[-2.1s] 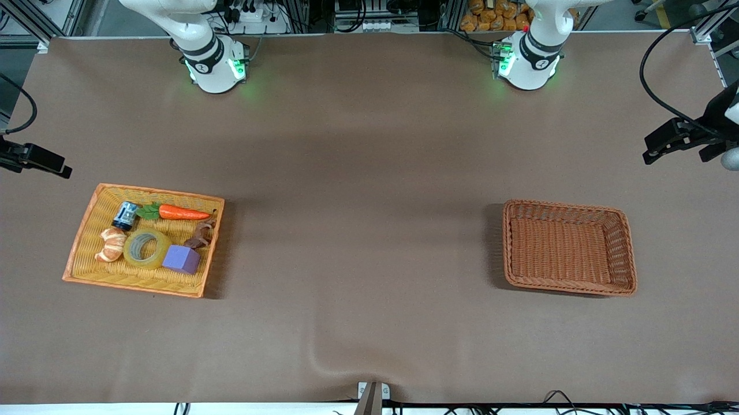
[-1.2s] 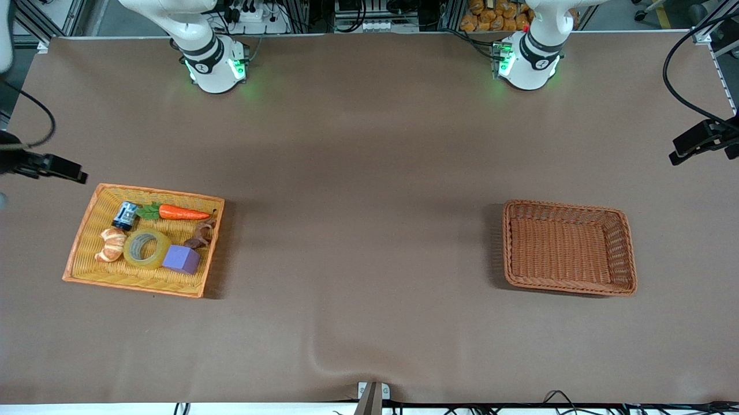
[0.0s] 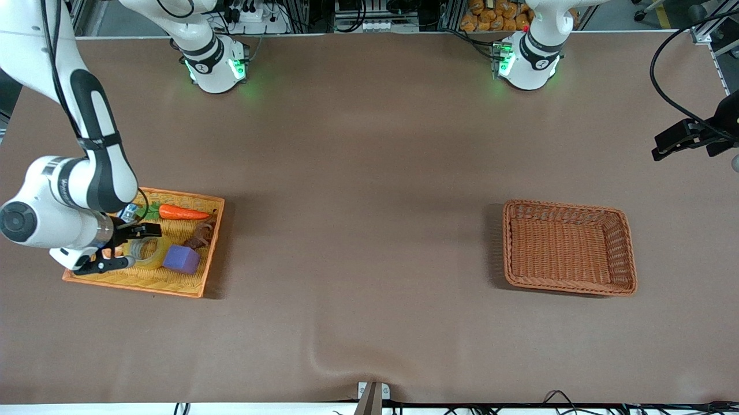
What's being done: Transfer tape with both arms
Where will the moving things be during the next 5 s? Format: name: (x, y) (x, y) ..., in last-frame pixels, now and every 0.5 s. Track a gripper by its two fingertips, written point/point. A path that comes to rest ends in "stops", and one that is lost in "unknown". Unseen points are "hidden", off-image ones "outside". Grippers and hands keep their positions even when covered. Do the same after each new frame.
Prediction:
yellow tape roll: (147, 248) (147, 248) (144, 248) (141, 248) (194, 242) (274, 233) (353, 223) (381, 220) stops
robot's left gripper: (656, 157)/(706, 152) (656, 156)/(706, 151) (655, 156)/(705, 152) (654, 157)/(704, 152) (654, 157)/(704, 152) (653, 157)/(702, 152) (651, 158)/(700, 153) (649, 166)/(697, 161) (610, 209)/(653, 206) (505, 213)/(543, 212) (404, 236)/(434, 224)
robot's right gripper: (127, 239)/(158, 233) (148, 243)/(171, 239) (156, 245)/(163, 244) (137, 238)/(145, 236) (240, 223)/(249, 222) (366, 214)/(374, 214) (386, 221)/(399, 222) (321, 233)/(354, 237) (210, 227)/(249, 231) (141, 214)/(181, 215) (75, 178)/(118, 175)

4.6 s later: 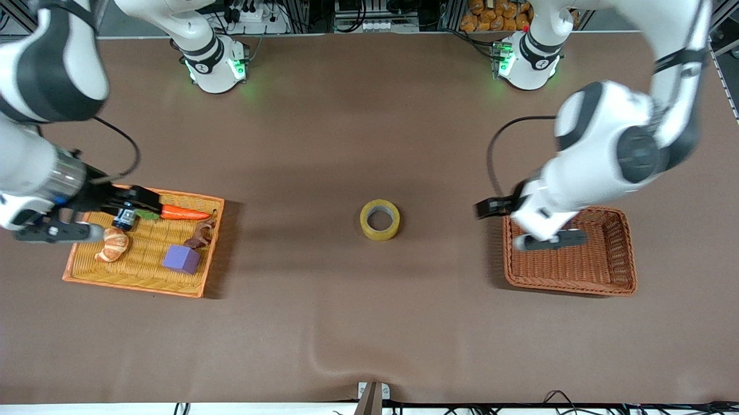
yellow tape roll: (380, 219) (380, 219) (380, 219) (380, 219) (380, 219) (380, 221) (380, 220) (378, 219) (432, 230) (531, 228) (562, 243)
robot's left gripper: (482, 215)/(519, 212) (394, 240)/(422, 227) (369, 251)/(393, 234) (366, 246)/(391, 231) (373, 235)/(399, 222) (373, 219)/(398, 209) (376, 214)/(397, 205) (384, 212)/(390, 209) (448, 231)/(456, 229) (557, 221)/(565, 218) (574, 237)/(582, 235)
robot's right gripper: (121, 211)/(162, 210) (69, 171)/(113, 168) (35, 144)/(79, 145) (32, 135)/(76, 138) (21, 142)/(68, 141) (18, 143)/(66, 141) (13, 143)/(60, 141) (3, 142)/(50, 139) (11, 146)/(56, 142) (20, 150)/(65, 146) (27, 152)/(72, 147)

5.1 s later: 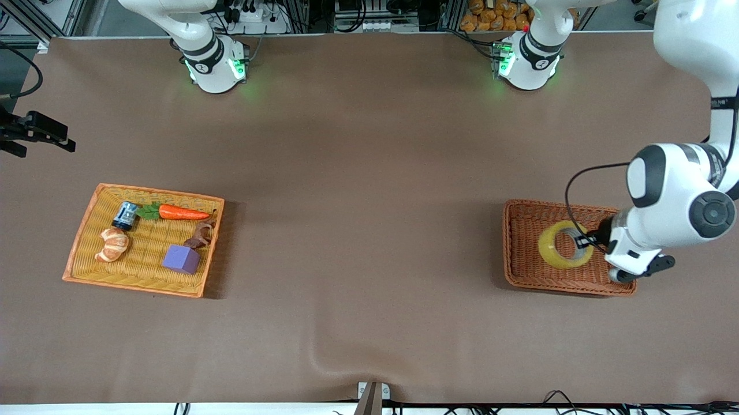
yellow tape roll: (566, 244) (561, 255) (554, 253) stops
robot's left gripper: (579, 241)/(587, 239) (570, 252)/(577, 250) (564, 251)/(572, 249) (568, 249)/(599, 242) (599, 224)/(640, 219) (630, 197)/(679, 191) (620, 161)/(670, 156) (628, 154)/(681, 154) (619, 153)/(668, 148) (594, 152)/(643, 149) (602, 153)/(650, 150)

